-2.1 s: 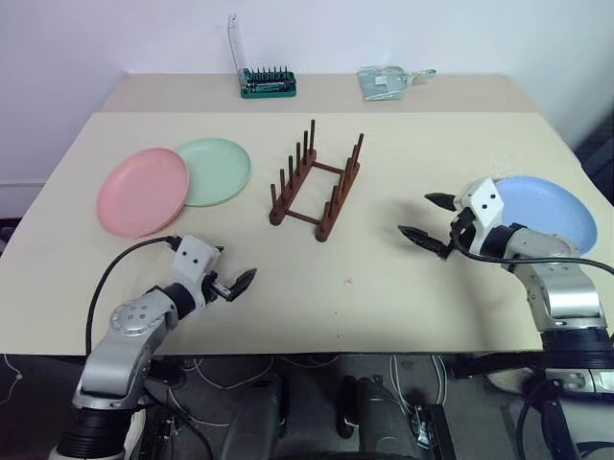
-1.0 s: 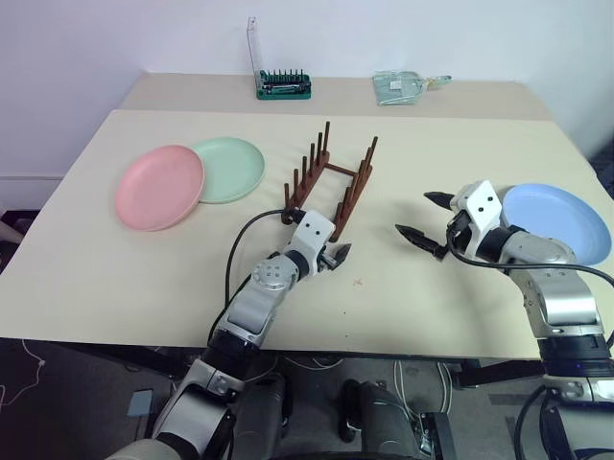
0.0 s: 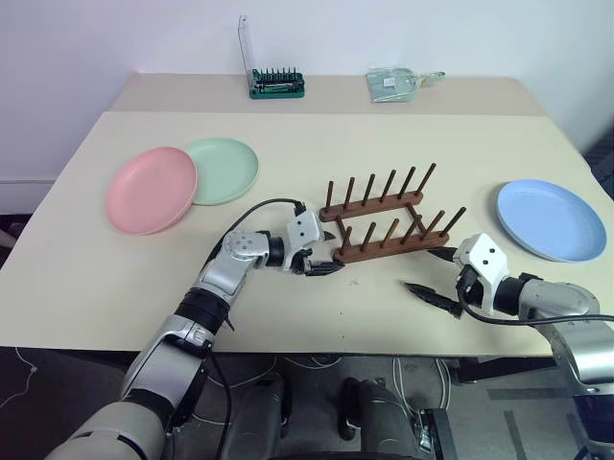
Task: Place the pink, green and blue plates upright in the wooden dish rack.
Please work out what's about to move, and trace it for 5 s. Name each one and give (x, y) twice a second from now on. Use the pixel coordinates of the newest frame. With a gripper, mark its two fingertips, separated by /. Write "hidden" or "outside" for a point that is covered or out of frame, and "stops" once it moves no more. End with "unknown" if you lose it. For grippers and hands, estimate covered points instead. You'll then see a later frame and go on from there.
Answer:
wooden dish rack: (389, 218) (389, 215) (381, 197) (371, 189) (386, 192) (383, 192) (382, 192) (382, 192) (381, 191) stops
pink plate: (152, 190) (154, 190) (152, 193) (136, 195) (153, 189) (152, 185) (186, 156) (302, 84) (341, 90) (390, 97) (439, 104)
green plate: (216, 171) (217, 171) (214, 173) (201, 172) (218, 169) (214, 168) (206, 166) (207, 172) stops
blue plate: (551, 220) (552, 222) (544, 219) (537, 211) (555, 221) (550, 221) (549, 220) (549, 218) stops
left gripper: (345, 265)/(336, 237) (329, 271)/(327, 266) (346, 237)/(343, 233) (311, 225)/(306, 221) (118, 198)/(117, 215) (160, 207)/(154, 222) (157, 188)/(158, 194) (244, 100)/(247, 108) (272, 117)/(274, 123) (281, 175)/(275, 171) (290, 234)/(277, 219)
right gripper: (403, 283)/(427, 250) (424, 261)/(426, 256) (412, 233)/(413, 228) (398, 240)/(400, 232) (359, 241)/(375, 199) (357, 239)/(373, 198) (352, 231)/(368, 187) (320, 182)/(329, 131) (341, 164)/(339, 136) (393, 134)/(393, 117) (444, 103)/(448, 98)

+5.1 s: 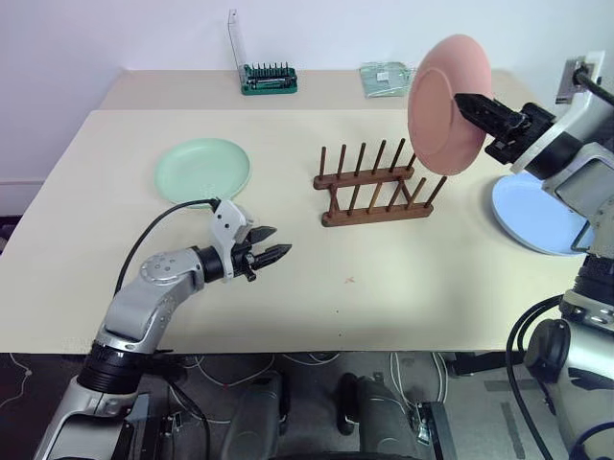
pink plate: (449, 105) (446, 130) (436, 151) stops
green plate: (203, 172) (203, 172) (201, 173) (209, 167) (236, 140) (269, 116) (312, 103) (326, 83) (387, 48) (388, 87) (390, 127)
left gripper: (292, 245)/(277, 229) (294, 251)/(279, 236) (250, 216)/(240, 215) (174, 166)/(174, 180) (195, 145)/(196, 156) (220, 126)/(223, 132) (255, 101)/(257, 111) (248, 87)/(243, 100) (262, 229)/(236, 215) (280, 236)/(255, 217) (299, 244)/(274, 218)
right gripper: (455, 97)/(459, 94) (455, 99)/(458, 96) (435, 81)/(454, 57) (379, 94)/(412, 34) (343, 156)/(366, 96) (314, 200)/(326, 144) (310, 177)/(310, 142) (323, 146)/(323, 137) (380, 54)/(393, 49) (385, 75)/(407, 58) (391, 97)/(420, 67)

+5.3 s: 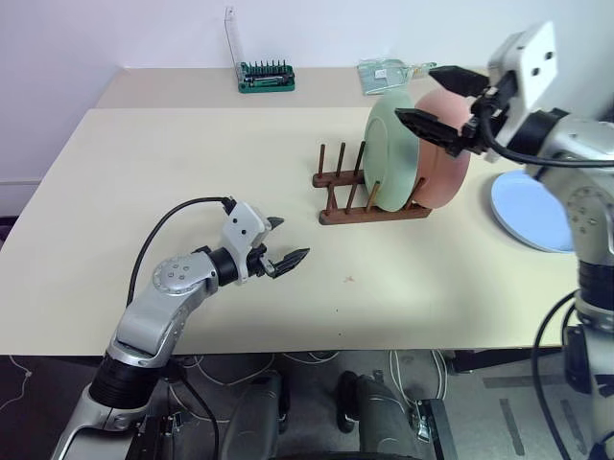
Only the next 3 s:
blue plate: (545, 211) (548, 147) (553, 66) hidden (354, 90) (351, 125) (342, 149)
right gripper: (394, 110)/(428, 72) (450, 74)/(478, 41) (489, 39)/(507, 20) outside (358, 63)/(364, 60) (352, 89)/(358, 86) (371, 63)/(396, 57)

